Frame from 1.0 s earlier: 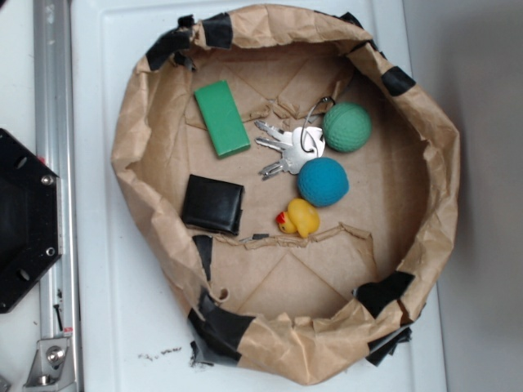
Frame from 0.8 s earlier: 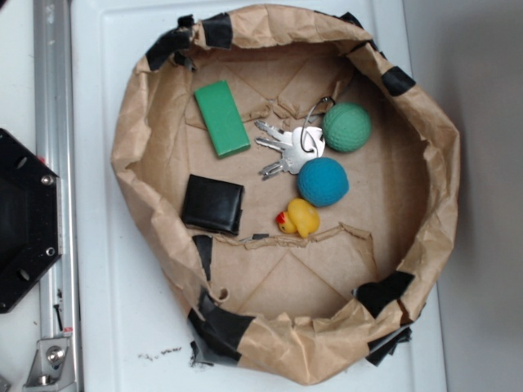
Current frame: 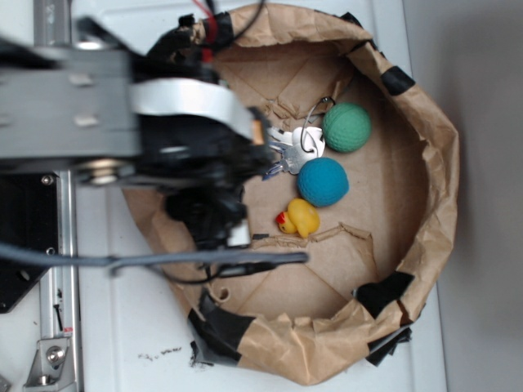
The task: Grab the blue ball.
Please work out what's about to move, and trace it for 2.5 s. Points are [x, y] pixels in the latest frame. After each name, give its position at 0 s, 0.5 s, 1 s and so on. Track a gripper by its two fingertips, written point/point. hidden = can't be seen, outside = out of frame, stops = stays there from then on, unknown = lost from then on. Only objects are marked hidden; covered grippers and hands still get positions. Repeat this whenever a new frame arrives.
blue ball: [323, 181] [324, 183] [332, 192] hidden hidden hidden
yellow rubber duck: [298, 218] hidden [297, 226] [284, 231] hidden hidden
silver keys on ring: [296, 144] hidden [304, 158] [293, 165] hidden hidden
green ball: [346, 127] [348, 130] [355, 145] hidden hidden hidden
robot's right gripper: [216, 105]/[233, 191] [298, 102]/[313, 176] [326, 136]/[337, 196] [322, 171]/[329, 215] [328, 175]/[333, 211] [316, 166]/[318, 199]

